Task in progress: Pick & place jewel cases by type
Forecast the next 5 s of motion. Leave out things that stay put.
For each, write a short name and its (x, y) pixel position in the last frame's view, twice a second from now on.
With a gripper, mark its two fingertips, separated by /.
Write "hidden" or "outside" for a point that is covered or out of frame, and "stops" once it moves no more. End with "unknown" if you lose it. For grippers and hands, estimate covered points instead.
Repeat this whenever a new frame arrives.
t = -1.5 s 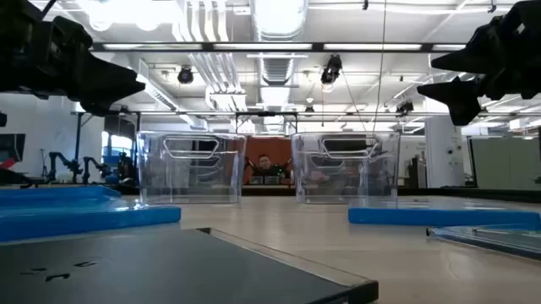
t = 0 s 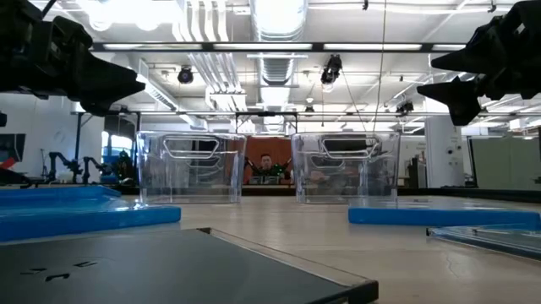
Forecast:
robot's right gripper: (430, 66)/(417, 90) (430, 66)/(418, 89) (430, 66)/(418, 89) (430, 66)/(418, 89) (430, 66)/(417, 90) (430, 66)/(417, 90) (430, 66)/(418, 90) (430, 66)/(418, 89) (428, 62)/(419, 91) (414, 72)/(414, 101) (411, 80)/(413, 109)

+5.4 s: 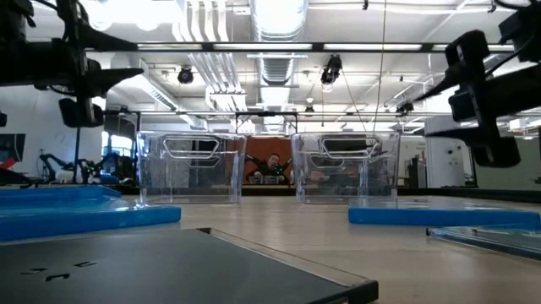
blue translucent disc case: (441, 215) (441, 215) (441, 215) (441, 215) (441, 215) (441, 215) (443, 215) (447, 213) (448, 206) (441, 187) (447, 182)
robot's left gripper: (138, 79)/(137, 60) (140, 85)/(140, 67) (135, 49)/(136, 30) (148, 103)/(153, 89) (179, 92)/(181, 84) (252, 123)/(259, 113) (334, 185)/(348, 178) (395, 205)/(416, 198) (390, 212)/(409, 206) (381, 229)/(400, 224) (386, 241)/(407, 235)
robot's right gripper: (414, 110)/(425, 140) (437, 158)/(459, 188) (452, 174)/(477, 204) (470, 189)/(495, 210) (465, 194)/(489, 214) (465, 196)/(488, 215) (459, 197)/(486, 217) (460, 194)/(481, 215) (469, 169)/(485, 199) (440, 108)/(449, 144) (446, 138)/(459, 172)

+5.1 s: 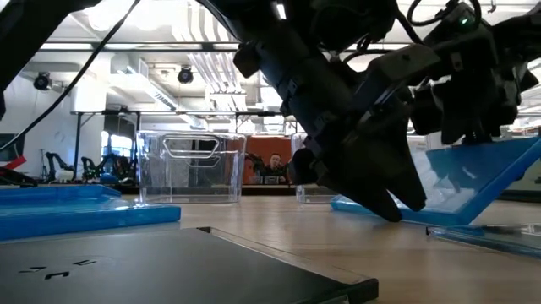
blue translucent disc case: (448, 182) (448, 160) (387, 78) (350, 122) (343, 155) (344, 185) (345, 198) stops
blue translucent disc case: (46, 197) (46, 197) (46, 197) (46, 197) (46, 197) (46, 197) (47, 197) (61, 199) (116, 203) (128, 203) (140, 203)
blue translucent disc case: (72, 220) (72, 220) (72, 220) (72, 220) (72, 220) (72, 220) (72, 220) (103, 220) (223, 222) (237, 223) (252, 224)
black slim jewel case: (152, 270) (152, 270) (152, 270) (152, 270) (152, 270) (152, 270) (152, 270) (155, 272) (165, 280) stops
clear plastic bin: (191, 167) (191, 167) (191, 167) (191, 167) (191, 167) (191, 167) (191, 167) (194, 167) (205, 168) stops
robot's left gripper: (386, 235)/(407, 229) (312, 196)/(327, 197) (277, 122)/(292, 116) (202, 3)/outside outside (118, 50)/(131, 27) (28, 123)/(41, 115) (66, 189)/(81, 180) (186, 165)/(200, 136) (123, 122)/(134, 109) (78, 199)/(89, 192)
robot's right gripper: (446, 147)/(457, 177) (488, 138)/(488, 140) (389, 81)/(389, 83) (351, 119)/(353, 121) (332, 134)/(342, 144) (374, 119)/(389, 128) (417, 117)/(426, 131) (386, 112)/(395, 132) (372, 102)/(387, 125) (300, 125)/(323, 156) (224, 166)/(252, 196)

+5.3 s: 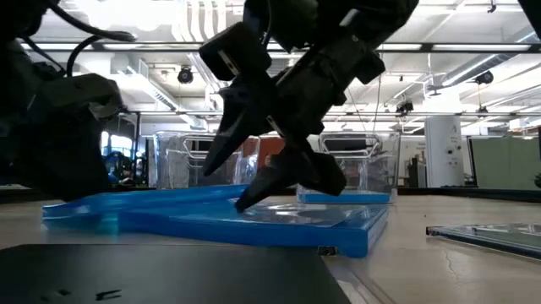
blue translucent disc case: (147, 203) (160, 184) (190, 158) (277, 117) (352, 116) (350, 156) (351, 176) (347, 190) stops
blue translucent disc case: (260, 225) (276, 220) (286, 217) (287, 216) (287, 216) (287, 216) (287, 216) (287, 216) (291, 216) (308, 217) (304, 220)
robot's left gripper: (96, 215)/(108, 206) (103, 199)/(113, 182) (104, 203)/(114, 187) (75, 137)/(79, 108) (107, 130)/(115, 103) (110, 126)/(123, 98) (112, 126)/(123, 99) (166, 145)/(179, 128) (183, 164)/(193, 148) (213, 231)/(227, 216) (165, 205)/(180, 197)
robot's right gripper: (205, 174)/(234, 203) (204, 143)/(230, 168) (216, 141)/(226, 152) (301, 43)/(303, 45) (354, 101)/(356, 103) (352, 140)/(358, 144) (394, 110)/(405, 111) (426, 103)/(432, 118) (377, 177)/(390, 185) (347, 206)/(361, 215) (339, 165)/(357, 179)

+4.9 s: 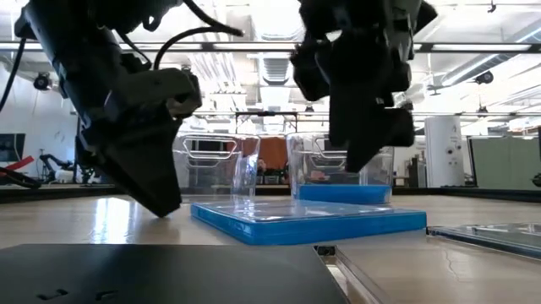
blue translucent disc case: (304, 220) (302, 220) (211, 139) (269, 149) (304, 153) (329, 153) (345, 163) (338, 182) stops
black slim jewel case: (169, 282) (169, 282) (118, 280) (118, 280) (118, 280) (118, 280) (118, 280) (118, 280) (118, 280) (132, 266) (156, 243)
robot's left gripper: (165, 208)/(178, 203) (190, 222)/(206, 208) (172, 243)/(183, 236) (201, 225)/(215, 216) (172, 194)/(184, 181) (166, 138)/(179, 121) (114, 135)/(125, 112) (91, 84)/(92, 37) outside outside (178, 142)/(171, 127)
robot's right gripper: (337, 150)/(352, 171) (328, 207)/(348, 224) (260, 74)/(275, 112) (259, 115)/(280, 147) (306, 97)/(307, 98) (344, 117)/(351, 122) (375, 97)/(393, 113) (392, 75)/(399, 95) (421, 81)/(411, 115) (373, 60)/(372, 94) (354, 98)/(371, 122)

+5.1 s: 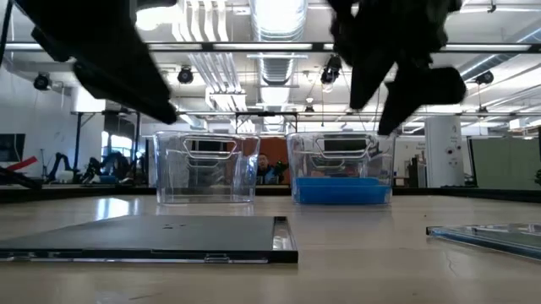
black slim jewel case: (161, 238) (161, 238) (158, 240) (125, 193) (267, 217) (310, 225) (295, 226) (237, 196) (197, 167) (203, 159) (216, 156)
clear slim jewel case: (503, 239) (503, 239) (503, 239) (503, 239) (513, 239) (524, 239) stops
robot's left gripper: (171, 114)/(171, 98) (66, 198)/(71, 179) (36, 255)/(32, 241) (15, 261)/outside (88, 234)/(85, 222) (133, 201)/(140, 185) (177, 214)/(187, 202) (128, 268)/(132, 261) (89, 286)/(89, 281) (112, 271)/(117, 264) (60, 149)/(60, 124)
robot's right gripper: (352, 116)/(377, 138) (306, 182)/(343, 214) (257, 217)/(303, 254) (196, 44)/(223, 94) (170, 43)/(199, 100) (336, 176)/(359, 184) (349, 222)/(377, 235) (295, 136)/(322, 173) (202, 65)/(228, 115) (248, 97)/(271, 134) (245, 83)/(246, 84)

